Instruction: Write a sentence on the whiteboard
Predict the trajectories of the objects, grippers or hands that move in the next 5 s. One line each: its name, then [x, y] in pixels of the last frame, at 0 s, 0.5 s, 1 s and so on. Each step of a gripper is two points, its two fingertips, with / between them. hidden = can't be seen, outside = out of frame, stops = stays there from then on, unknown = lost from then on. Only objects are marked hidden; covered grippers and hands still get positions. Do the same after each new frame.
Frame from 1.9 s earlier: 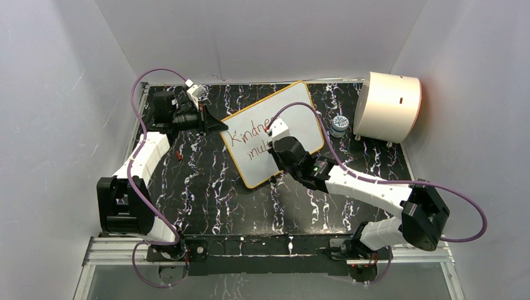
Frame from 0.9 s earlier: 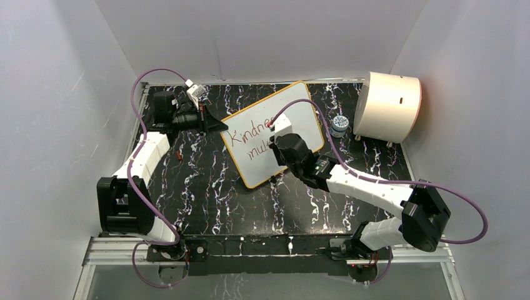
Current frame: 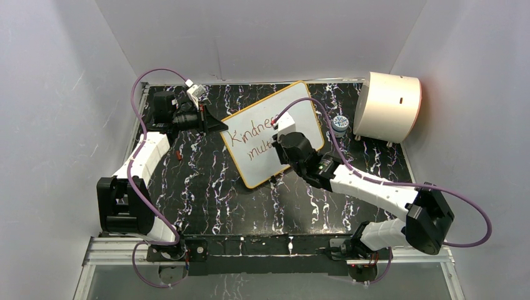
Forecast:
robot's right gripper: [278, 145]/[280, 144] [279, 147]/[281, 146] [278, 148]/[280, 147] [278, 147]/[279, 146] [280, 151]/[282, 150] [281, 151]/[283, 150] [282, 147]/[283, 146] [282, 146]/[284, 146] [282, 146]/[284, 146] [284, 152]/[286, 152] [286, 155]/[288, 154]

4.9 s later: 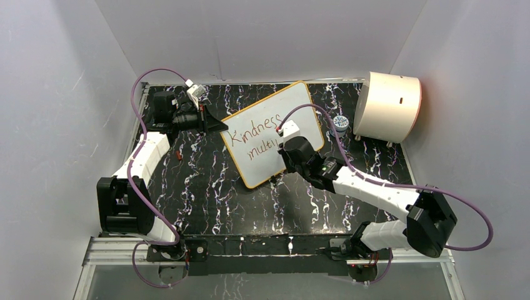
white marker pen: [284, 148] [284, 143] [284, 140] [285, 140] [286, 139] [289, 140] [291, 141] [292, 142] [291, 139] [289, 136] [288, 135]
robot's right gripper: [286, 157]/[288, 156] [284, 148]/[286, 147] [282, 145]/[284, 145] [283, 144]/[285, 144] [285, 145]/[287, 144] [284, 149]/[286, 149] [286, 148]/[288, 147] [291, 144]/[293, 143] [289, 144]/[291, 143] [286, 138]/[287, 138] [285, 139]/[287, 138]

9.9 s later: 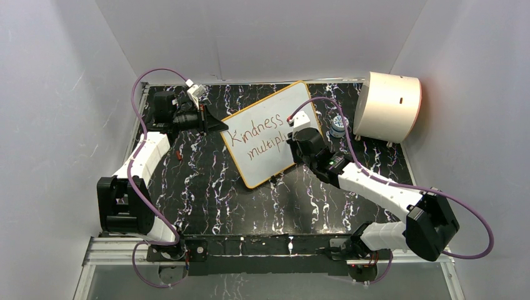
white marker pen: [293, 139] [295, 137] [297, 135] [298, 135] [300, 133] [300, 132] [299, 132] [299, 134] [299, 136] [301, 137] [304, 132]
robot's right gripper: [292, 146]/[294, 145] [295, 143]/[297, 142] [294, 141]/[296, 140] [294, 141]/[296, 140] [297, 139]/[299, 139] [296, 138]/[298, 137] [295, 138]/[297, 137] [294, 140]/[295, 139] [295, 143]/[297, 143] [299, 145]/[301, 144] [302, 138]/[304, 138]

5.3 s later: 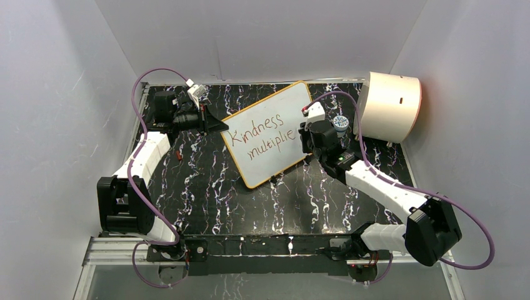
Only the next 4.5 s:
white marker pen: [306, 129] [306, 129] [306, 130] [306, 133] [305, 137] [305, 140] [307, 138] [311, 138] [318, 139] [327, 140]
robot's left gripper: [228, 127]/[229, 128] [228, 127]/[229, 128] [228, 127]/[229, 128] [228, 127]/[229, 128] [228, 127]/[229, 128] [228, 127]/[229, 128] [228, 127]/[229, 128] [228, 127]/[229, 128] [228, 127]/[229, 127] [217, 124]/[232, 127]
robot's right gripper: [302, 136]/[304, 135] [301, 135]/[303, 135] [300, 136]/[302, 135] [303, 139]/[305, 138] [302, 142]/[304, 142] [300, 142]/[302, 141] [306, 138]/[308, 137] [307, 139]/[309, 139] [311, 138]/[313, 138] [325, 140]/[327, 139]

